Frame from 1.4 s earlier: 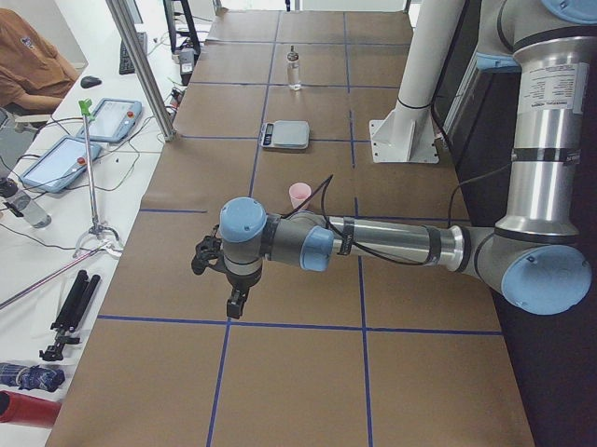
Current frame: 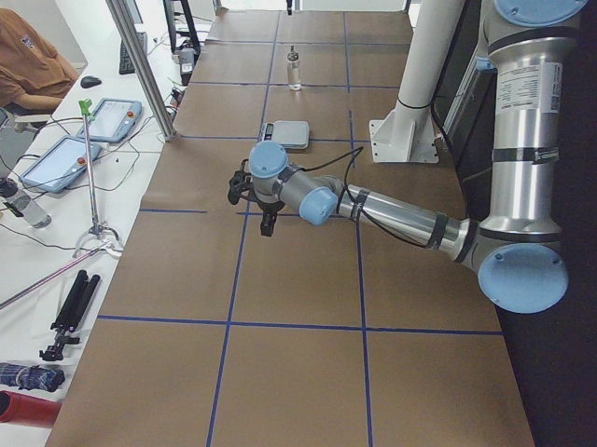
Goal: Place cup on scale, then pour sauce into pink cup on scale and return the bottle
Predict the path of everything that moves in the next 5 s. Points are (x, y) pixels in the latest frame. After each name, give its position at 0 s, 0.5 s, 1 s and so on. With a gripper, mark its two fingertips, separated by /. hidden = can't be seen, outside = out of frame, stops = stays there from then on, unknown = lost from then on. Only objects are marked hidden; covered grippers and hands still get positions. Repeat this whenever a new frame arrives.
pink cup: hidden hidden hidden (300, 196) (301, 193) (301, 187) (300, 156) (298, 129) (293, 123) stops
robot's left gripper: (271, 230)/(278, 203) (293, 200)/(296, 177) (296, 204)/(298, 182) (297, 210)/(299, 190) (300, 209)/(302, 194) (303, 194)/(303, 193) (301, 156)/(301, 156) (300, 131)/(300, 130) (292, 121)/(292, 120) stops

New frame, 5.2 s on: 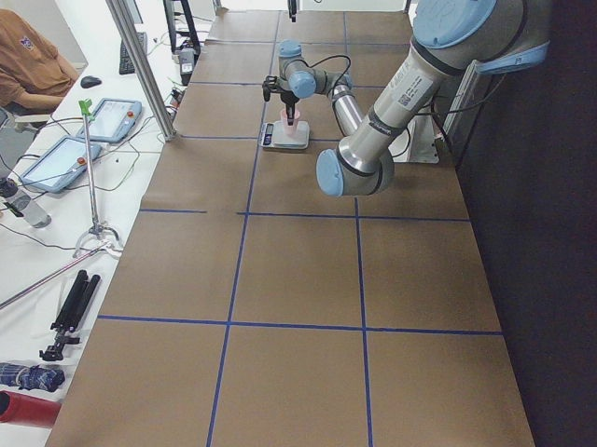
robot's left gripper: (292, 125)/(292, 124) (291, 126)/(291, 125) (291, 125)/(291, 119) (289, 121)/(289, 111) (287, 126)/(287, 116) (282, 132)/(282, 121) stops
robot's right gripper: (296, 23)/(294, 19) (296, 23)/(294, 19) (296, 23)/(294, 19) (298, 27)/(294, 23) (307, 35)/(301, 31) (311, 45)/(307, 42) (309, 50)/(306, 46) (311, 56)/(308, 53) (315, 70)/(311, 63) (313, 69)/(310, 61) (307, 70)/(304, 61)

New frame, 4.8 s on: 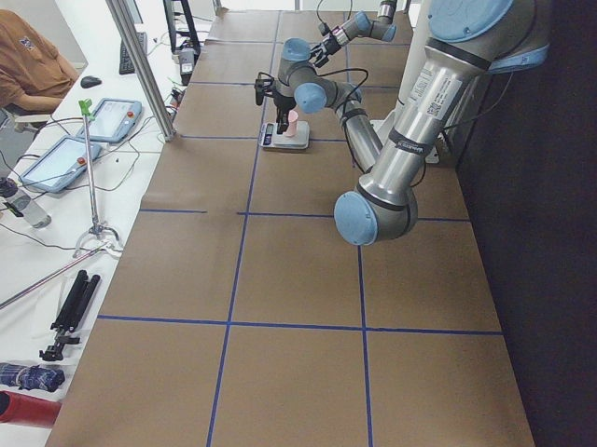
robot's right gripper: (309, 69)/(306, 61) (305, 70)/(303, 61) (303, 74)/(302, 65) (302, 77)/(301, 68) (299, 78)/(299, 68) (294, 80)/(295, 70) (292, 80)/(292, 71) (290, 79)/(291, 73) (289, 77)/(290, 70) stops

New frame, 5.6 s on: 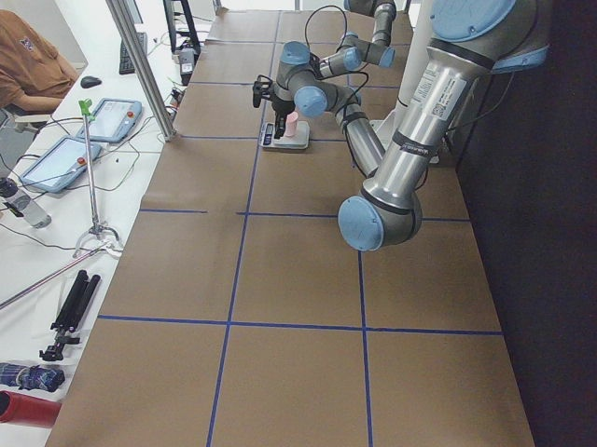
robot's left gripper: (278, 138)/(278, 128) (271, 150)/(273, 140) stops

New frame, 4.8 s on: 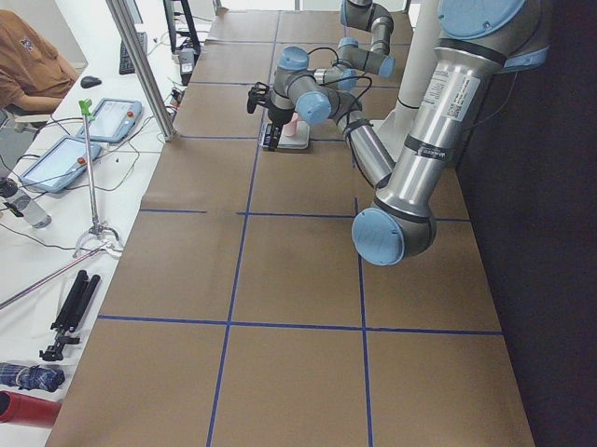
robot's right gripper: (283, 84)/(277, 74) (283, 85)/(278, 73) (286, 92)/(282, 78) (288, 99)/(284, 85) (289, 100)/(285, 87) (288, 94)/(286, 84) (289, 84)/(288, 75) stops

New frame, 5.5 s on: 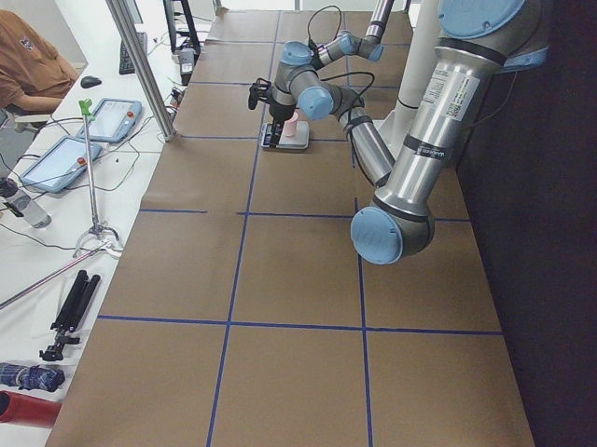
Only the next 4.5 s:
robot's left gripper: (273, 147)/(275, 137) (273, 147)/(275, 136) (273, 147)/(275, 136) (273, 147)/(275, 136) (273, 147)/(275, 136) (273, 147)/(275, 136) (273, 148)/(276, 137) (273, 150)/(276, 139) (268, 154)/(272, 144) (239, 185)/(247, 174)
robot's right gripper: (291, 81)/(292, 73) (291, 81)/(292, 73) (292, 80)/(293, 70) (295, 83)/(297, 73) (302, 85)/(302, 74) (309, 83)/(308, 72) (318, 75)/(316, 64) (320, 65)/(318, 56) (304, 44)/(301, 37) (291, 26)/(288, 19)

